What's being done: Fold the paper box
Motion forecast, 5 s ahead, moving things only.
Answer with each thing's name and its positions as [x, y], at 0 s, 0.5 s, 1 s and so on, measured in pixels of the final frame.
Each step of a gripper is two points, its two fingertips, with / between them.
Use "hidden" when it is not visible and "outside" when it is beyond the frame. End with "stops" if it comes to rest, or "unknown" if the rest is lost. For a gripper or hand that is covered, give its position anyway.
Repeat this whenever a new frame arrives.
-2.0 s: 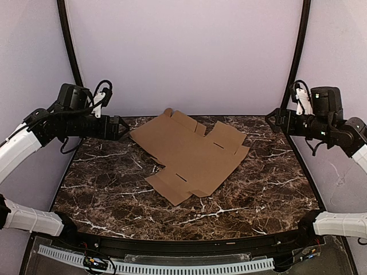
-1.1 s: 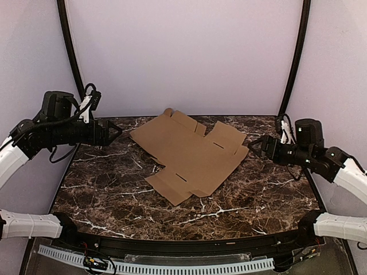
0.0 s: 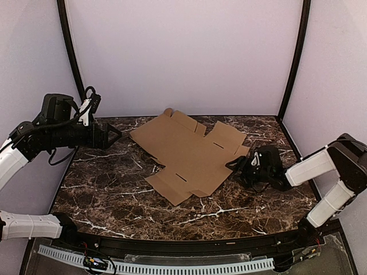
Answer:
brown cardboard box blank: [189, 154] [189, 154] [189, 154] [189, 154] [186, 141] [183, 131] [186, 142] [194, 169] [200, 164] [197, 168] [195, 172]
robot's left gripper: [103, 133]/[121, 134] [103, 133]/[122, 135] [103, 135]/[122, 137] [103, 134]/[122, 137] [99, 125]/[118, 127] [95, 119]/[114, 122] [98, 121]/[117, 124] [94, 128]/[113, 132] [93, 135]/[113, 138] [112, 133]/[126, 133] [141, 126]/[142, 126]
robot's right gripper: [226, 165]/[233, 176] [223, 167]/[226, 176] [223, 170]/[224, 175] [223, 171]/[223, 172] [222, 136]/[223, 136] [226, 126]/[226, 126] [233, 123]/[233, 123] [217, 124]/[217, 124] [203, 118]/[203, 118] [200, 122]/[199, 121] [197, 126]/[197, 125]

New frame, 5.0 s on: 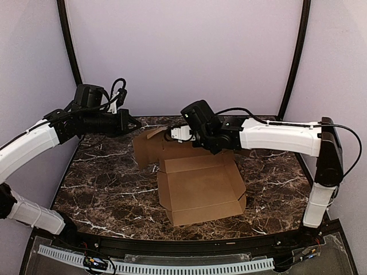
brown cardboard box blank: [195, 172] [194, 171] [194, 170] [194, 168] [195, 174] [198, 176] [198, 175] [198, 173] [201, 174] stops
robot's left gripper: [141, 125]/[141, 125] [150, 128]/[150, 128] [158, 134]/[158, 134] [168, 131]/[168, 130] [158, 127]/[158, 127] [133, 127]/[134, 127] [146, 174]/[146, 174] [152, 180]/[152, 180] [154, 186]/[154, 186] [153, 182]/[153, 182] [167, 186]/[167, 186]
robot's right gripper: [197, 126]/[197, 125] [198, 126]/[198, 125] [197, 126]/[197, 125] [197, 129]/[197, 129] [197, 130]/[197, 130] [201, 133]/[201, 133] [201, 126]/[201, 125] [203, 129]/[203, 129] [205, 132]/[205, 131] stops

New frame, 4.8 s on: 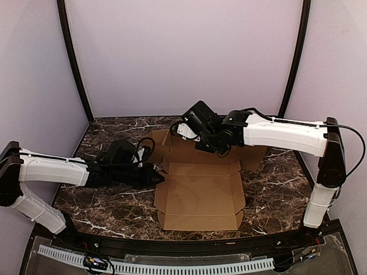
brown cardboard box blank: [201, 175] [203, 177] [204, 178] [205, 179] [205, 179] [204, 179] [204, 179] [204, 181] [206, 183] [207, 186] [203, 189]
robot's left gripper: [163, 179]/[163, 179] [164, 193]/[164, 193] [164, 195]/[164, 195] [165, 191]/[165, 191] [164, 173]/[164, 172] [162, 172]/[162, 172] [168, 171]/[168, 171] [175, 171]/[175, 171] [169, 166]/[169, 166] [135, 158]/[137, 158] [123, 158]/[131, 160]
robot's right gripper: [205, 132]/[205, 132] [207, 134]/[207, 134] [208, 135]/[208, 135] [209, 136]/[209, 136] [208, 137]/[208, 137] [208, 138]/[208, 138] [208, 139]/[208, 139] [208, 140]/[208, 140] [208, 141]/[208, 141] [211, 139]/[211, 139] [206, 136]/[206, 136]

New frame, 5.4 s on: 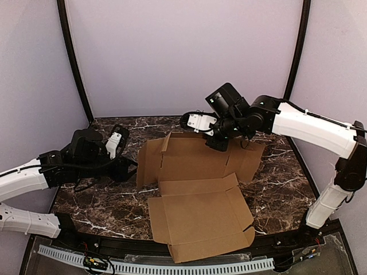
brown cardboard box blank: [201, 191] [202, 192] [201, 199] [203, 206] [205, 208] [205, 205] [204, 201] [201, 200] [199, 200] stops
robot's left gripper: [131, 162]/[140, 167] [141, 168]/[149, 173] [143, 177]/[150, 182] [143, 185]/[150, 190] [146, 188]/[153, 193] [148, 188]/[156, 195] [149, 191]/[158, 199] [144, 186]/[156, 193] [146, 182]/[158, 190] [146, 178]/[159, 187] [147, 175]/[161, 185]
robot's right gripper: [205, 137]/[205, 137] [202, 138]/[203, 137] [197, 143]/[197, 143] [195, 153]/[195, 152] [194, 157]/[194, 157] [195, 160]/[195, 160] [195, 160]/[195, 160] [193, 163]/[193, 163] [193, 162]/[193, 161] [192, 160]/[192, 160] [190, 158]/[190, 157]

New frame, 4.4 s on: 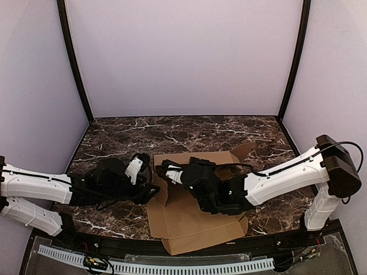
robot's left gripper: [146, 179]/[159, 188] [146, 175]/[161, 185] [147, 173]/[161, 184] [142, 173]/[157, 183] [143, 172]/[158, 181] [142, 175]/[157, 184] [141, 178]/[156, 187] [144, 181]/[160, 191] [149, 178]/[164, 187] [150, 176]/[161, 182] [153, 172]/[157, 174]

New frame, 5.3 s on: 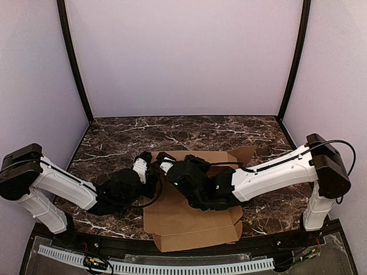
brown cardboard box blank: [194, 197] [192, 197] [189, 197] [186, 203] [190, 213] [196, 219] [200, 221] [195, 211] stops
robot's left gripper: [152, 171]/[159, 174] [152, 166]/[159, 169] [151, 164]/[153, 165] [153, 165]/[155, 165] [168, 168]/[169, 168] [184, 173]/[185, 174] [194, 172]/[194, 172] [185, 163]/[186, 164] [185, 162]/[187, 164] [183, 162]/[186, 166] [181, 165]/[184, 168]
robot's right gripper: [187, 160]/[187, 159] [184, 160]/[184, 159] [179, 163]/[182, 159] [170, 182]/[181, 159] [180, 186]/[190, 157] [191, 162]/[195, 154] [193, 160]/[193, 160] [196, 148]/[196, 148] [188, 146]/[188, 146] [184, 150]/[184, 150] [181, 149]/[181, 149]

